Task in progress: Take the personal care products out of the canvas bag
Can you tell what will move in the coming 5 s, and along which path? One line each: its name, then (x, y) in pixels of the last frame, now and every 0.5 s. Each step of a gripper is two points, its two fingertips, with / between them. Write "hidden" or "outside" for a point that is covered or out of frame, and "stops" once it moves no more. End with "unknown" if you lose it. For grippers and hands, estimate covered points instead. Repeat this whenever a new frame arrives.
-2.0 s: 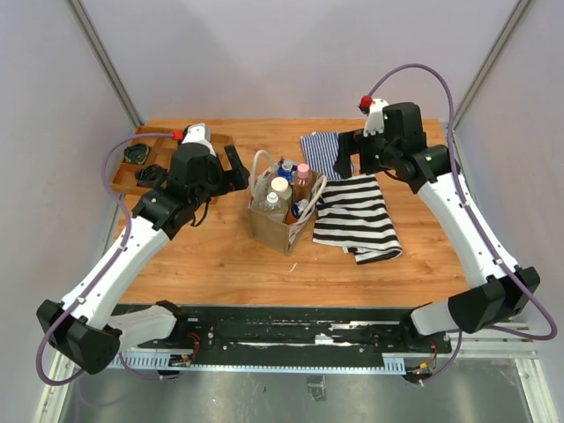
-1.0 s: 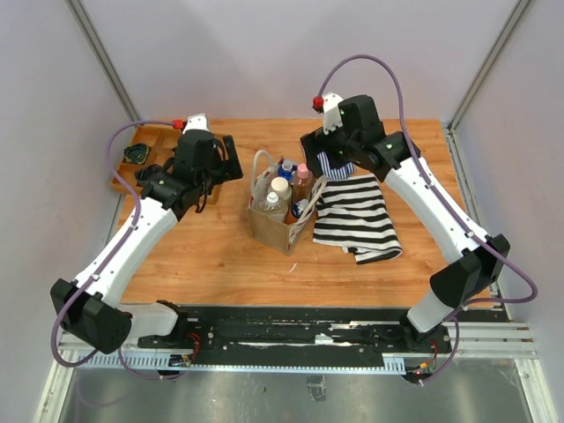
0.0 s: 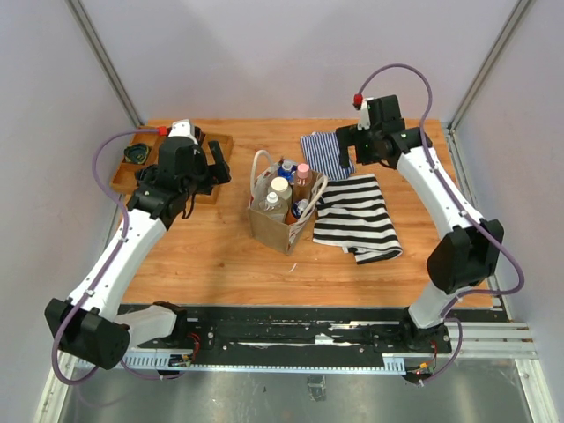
blue pinstriped cloth: (327, 157) (327, 157) (328, 158) (361, 157) (407, 159) (426, 158) (433, 157) stops
black and white striped cloth: (356, 218) (356, 218) (356, 218) (356, 220) (356, 220) (356, 220) (356, 220) (359, 221) (376, 228) (419, 240) (438, 240)
robot's left gripper: (196, 175)/(228, 167) (200, 179)/(231, 172) (201, 180)/(232, 173) (201, 182)/(232, 175) (192, 180)/(224, 174) (199, 180)/(231, 175) (201, 182)/(233, 176) (200, 181)/(231, 175) (197, 185)/(229, 179) (202, 187)/(233, 181) (204, 186)/(234, 181)
robot's right gripper: (339, 162)/(368, 156) (316, 148)/(341, 144) (309, 168)/(332, 163) (337, 164)/(362, 164) (393, 165)/(419, 171) (413, 160)/(440, 164) (365, 148)/(395, 147) (342, 216)/(370, 212) (365, 231)/(394, 234) (406, 241)/(434, 255) (401, 210)/(433, 219)

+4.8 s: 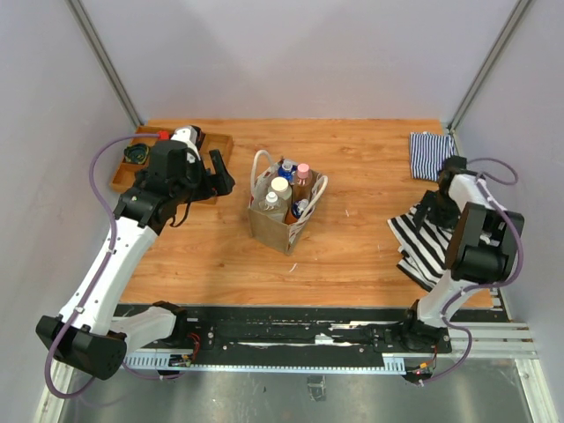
clear flat bottle with white cap: (272, 214) (272, 214) (272, 214) (272, 214) (272, 214) (272, 214) (270, 217) (268, 218) (267, 217) (267, 216) (266, 203)
robot's left gripper: (203, 187)/(233, 181) (204, 186)/(235, 181) (203, 186)/(234, 181) (218, 177)/(238, 173) (257, 190)/(271, 190) (268, 197)/(280, 198) (275, 195)/(276, 195) (258, 194)/(281, 197) (266, 198)/(278, 201) (265, 204)/(277, 207) (263, 198)/(273, 201)
robot's right gripper: (420, 230)/(450, 243) (383, 232)/(412, 242) (394, 246)/(424, 256) (360, 145)/(384, 142) (293, 163)/(316, 150) (293, 171)/(316, 159) (294, 175)/(309, 167) (292, 177)/(306, 170) (294, 175)/(305, 169) stops

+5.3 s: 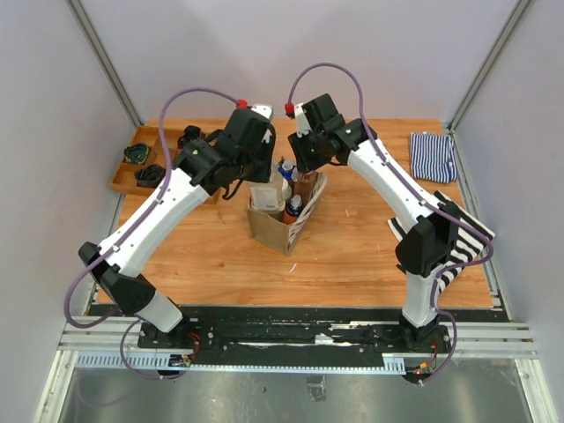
clear flat bottle with white cap: (265, 191) (241, 188) (229, 210) (229, 228) (228, 233) stops
peach bottle with pink cap: (304, 182) (318, 157) (355, 157) (370, 190) stops
robot's left gripper: (258, 170)/(270, 172) (226, 158)/(238, 159) (221, 192)/(233, 194) (219, 215)/(230, 215) (217, 220)/(229, 220) (205, 204)/(236, 199) (237, 165)/(266, 162) (245, 166)/(274, 164) (251, 166)/(279, 164) stops
robot's right gripper: (299, 168)/(307, 164) (309, 132)/(319, 127) (359, 131)/(369, 129) (369, 171)/(379, 169) (359, 166)/(392, 158) (305, 163)/(328, 149) (285, 190)/(297, 182) (282, 205)/(290, 200) (285, 208)/(296, 201) (286, 209)/(299, 200) (286, 204)/(293, 200)

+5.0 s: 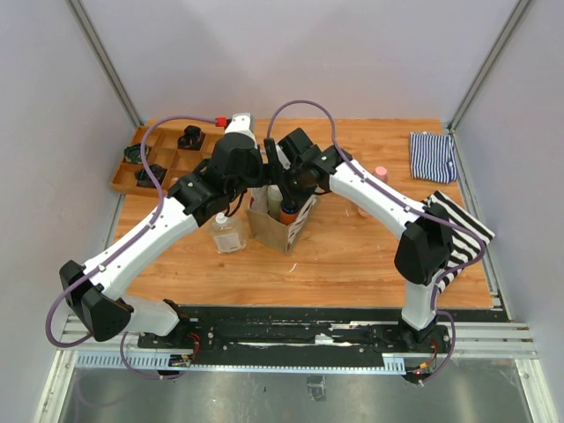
clear flat bottle with white cap: (227, 234) (227, 234) (227, 234) (227, 234) (227, 234) (227, 234) (227, 234) (227, 234) (228, 243) (231, 258) (234, 269)
orange bottle with navy top: (289, 215) (301, 195) (347, 124) (351, 153) (349, 157) (343, 168) (328, 176) (323, 170) (318, 161) (318, 164) (324, 178)
pale green bottle with cream cap: (275, 203) (277, 202) (279, 203) (280, 200) (280, 202) (279, 196) (270, 165) (237, 176) (219, 208) (215, 230) (214, 234)
robot's left gripper: (254, 168)/(282, 166) (270, 164)/(289, 163) (280, 186)/(297, 187) (277, 178)/(294, 178) (270, 184)/(289, 185) (271, 186)/(287, 187) (257, 146)/(276, 146) (211, 143)/(232, 140) (196, 195)/(215, 191) (192, 216)/(210, 211) (195, 223)/(213, 218)
robot's right gripper: (287, 204)/(293, 200) (298, 186)/(306, 182) (352, 109)/(362, 106) (352, 133)/(361, 131) (350, 138)/(358, 137) (341, 141)/(362, 138) (339, 146)/(361, 143) (327, 152)/(348, 147) (318, 149)/(341, 143) (304, 143)/(327, 136) (297, 162)/(319, 152)

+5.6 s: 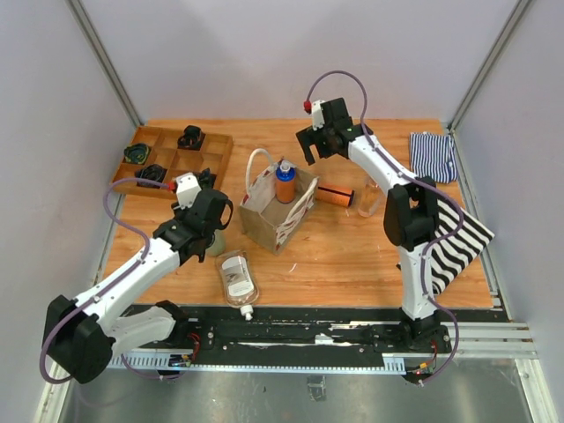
canvas bag with white handles: (278, 209) (274, 207) (269, 204) stops
orange bottle with navy top: (331, 195) (330, 199) (329, 204) (327, 201) (324, 177) (324, 150) (323, 148) (325, 147) (327, 146) (327, 145) hidden
robot's left gripper: (193, 221)/(209, 215) (189, 220)/(216, 207) (191, 219)/(219, 207) (193, 219)/(221, 207) (194, 219)/(222, 207) (198, 219)/(227, 208) (201, 217)/(229, 207) (201, 217)/(229, 207) (204, 193)/(217, 188) (244, 256)/(250, 256) (239, 313)/(258, 315)
robot's right gripper: (307, 159)/(331, 147) (321, 187)/(340, 173) (310, 192)/(324, 178) (312, 208)/(321, 199) (309, 166)/(321, 157) (311, 134)/(326, 129) (314, 130)/(330, 126) (311, 116)/(339, 108) (321, 86)/(322, 85) (282, 175)/(302, 158) (261, 158)/(279, 141)

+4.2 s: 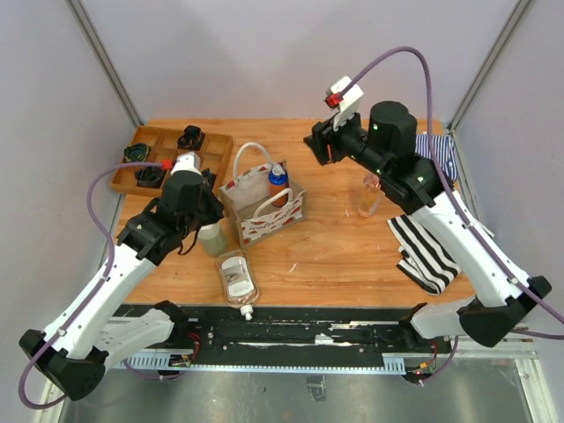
canvas bag with white handles: (266, 203) (266, 203) (266, 203) (266, 203) (266, 203) (266, 202) (268, 199) (273, 189) stops
clear flat bottle with white cap: (238, 281) (238, 281) hidden hidden hidden (279, 273) (288, 274) (272, 276) (263, 274) stops
orange bottle with blue top: (279, 187) (279, 187) (279, 187) (279, 187) (279, 187) (280, 186) (283, 178) (298, 140) (317, 150) (326, 163) (326, 173)
robot's left gripper: (223, 206)/(224, 206) (238, 285)/(251, 286) (242, 319)/(260, 320) (243, 320)/(255, 320) (244, 313)/(260, 313) (260, 309)/(261, 309) (257, 291)/(258, 291) (242, 264)/(243, 264) (247, 233)/(248, 233) (228, 266)/(232, 265) (232, 257)/(239, 253)
robot's right gripper: (304, 138)/(321, 124) (274, 166)/(295, 147) (265, 172)/(274, 163) (269, 179)/(277, 171) (273, 178)/(280, 172) (276, 176)/(280, 172) (281, 166)/(286, 162) (300, 124)/(306, 121) (328, 116)/(335, 114) (328, 155)/(334, 153) (327, 158)/(332, 155)

